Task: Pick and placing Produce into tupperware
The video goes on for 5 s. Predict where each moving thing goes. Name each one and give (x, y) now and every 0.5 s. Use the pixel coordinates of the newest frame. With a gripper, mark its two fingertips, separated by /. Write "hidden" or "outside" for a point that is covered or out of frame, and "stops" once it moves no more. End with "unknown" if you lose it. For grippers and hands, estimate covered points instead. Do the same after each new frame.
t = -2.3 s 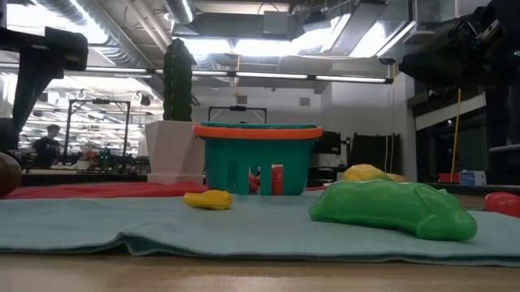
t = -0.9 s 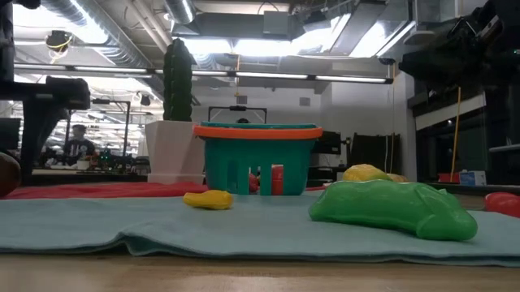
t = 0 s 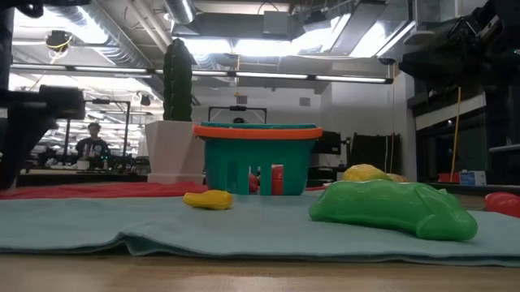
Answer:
brown toy potato: hidden hidden hidden hidden hidden (3, 116) (48, 59) (98, 6) (135, 28) (181, 57) (206, 72)
robot's left gripper: outside outside (4, 190)/outside outside outside (10, 144)/outside (95, 38)/(38, 20) (124, 6)/outside (157, 37)/(132, 20) (196, 73)/(191, 62) (218, 79)/(217, 69)
robot's right gripper: (404, 62)/(401, 67) (404, 62)/(401, 68) (404, 65)/(401, 70) (404, 67)/(401, 72) (404, 68)/(401, 73) (404, 68)/(401, 73) (404, 71)/(401, 76) (405, 79)/(402, 84) stops

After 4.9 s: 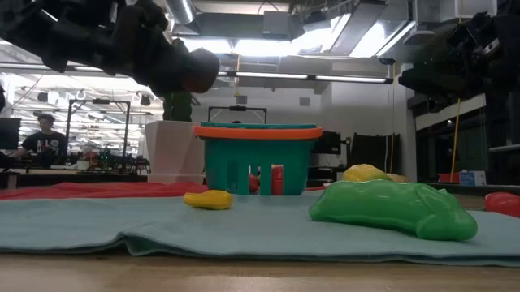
brown toy potato: (199, 71) (227, 74) (250, 79) (262, 90) (263, 110) (260, 134) (244, 177) stops
robot's left gripper: (210, 82)/(208, 71) (239, 80)/(238, 72) (260, 90)/(259, 83) (268, 102)/(265, 98) (265, 122)/(261, 119) (265, 138)/(259, 137) (268, 130)/(263, 128) (283, 108)/(281, 103) (267, 75)/(267, 68) (188, 40)/(180, 25) (143, 17)/outside
robot's right gripper: (404, 79)/(401, 83) (404, 79)/(401, 83) (406, 85)/(403, 89) (407, 90)/(404, 94) (407, 91)/(404, 94) (408, 97)/(405, 100) (409, 99)/(405, 102) (408, 95)/(405, 98) stops

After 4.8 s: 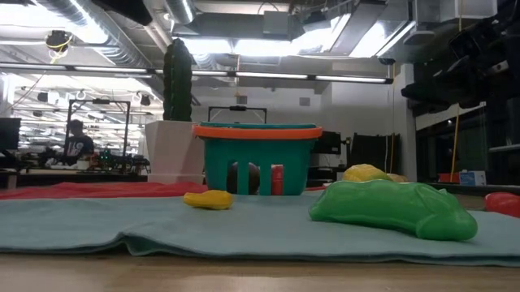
robot's left gripper: (149, 22)/outside (135, 29)/outside (24, 34)/outside outside outside outside outside outside outside outside outside
robot's right gripper: (408, 93)/(405, 95) (409, 93)/(405, 95) (408, 90)/(405, 92) (408, 87)/(404, 90) (407, 84)/(404, 87) (407, 83)/(404, 86) (407, 84)/(404, 87) stops

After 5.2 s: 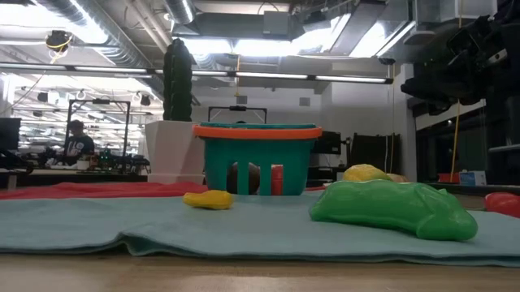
small pink toy produce: hidden hidden hidden hidden (83, 17) (199, 62) (250, 100) (257, 110) (252, 114) (246, 116) hidden
robot's left gripper: outside outside outside outside outside (225, 73)/(228, 71) (255, 97)/(258, 97) (273, 113)/(275, 112) (255, 114)/(257, 114) (252, 120)/(254, 119) (247, 132)/(249, 132)
robot's right gripper: (408, 88)/(404, 91) (408, 88)/(404, 91) (408, 88)/(404, 91) (410, 87)/(406, 91) (412, 87)/(407, 90) (411, 87)/(407, 90) (412, 88)/(407, 91) (414, 101)/(410, 103) (414, 102)/(410, 104) (413, 99)/(409, 102) (411, 91)/(407, 93)

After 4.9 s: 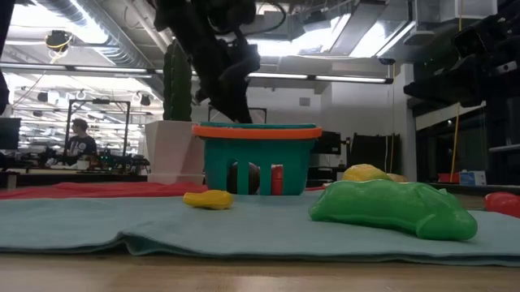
robot's left gripper: (247, 126)/(249, 126) (246, 161)/(248, 162) (257, 144)/(260, 144) (258, 142)/(262, 143) (264, 97)/(269, 99) (215, 83)/(216, 81) (161, 89)/(158, 86) (141, 99)/(137, 97) (139, 104)/(138, 103) stops
robot's right gripper: (411, 91)/(407, 93) (411, 91)/(407, 93) (411, 92)/(407, 94) (411, 92)/(407, 94) (408, 63)/(404, 66) (409, 59)/(398, 68) (391, 65)/(385, 72) (390, 115)/(389, 116) (393, 140)/(394, 140) (392, 168)/(391, 165) (387, 183)/(388, 180)

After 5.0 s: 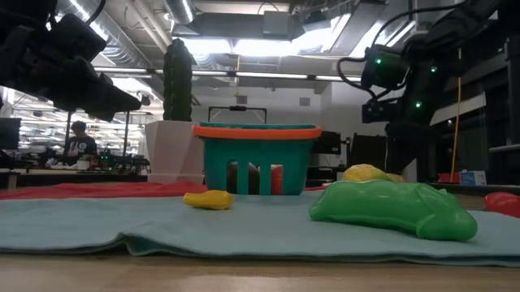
robot's left gripper: (140, 106)/(137, 104) (141, 106)/(136, 103) (142, 107)/(135, 102) (143, 107)/(135, 102) (142, 107)/(135, 102) (142, 106)/(136, 103) (141, 106)/(137, 103) (140, 105)/(138, 104) (139, 105)/(139, 104) (147, 96)/(146, 95) (162, 103)/(159, 100)
robot's right gripper: (387, 183)/(388, 180) (392, 199)/(392, 196) (385, 199)/(385, 196) (383, 198)/(384, 196) (386, 197)/(387, 196) (373, 134)/(373, 135) (389, 108)/(389, 111) (395, 86)/(390, 91) (390, 88)/(386, 93) (380, 89)/(376, 94) (337, 80)/(334, 84)

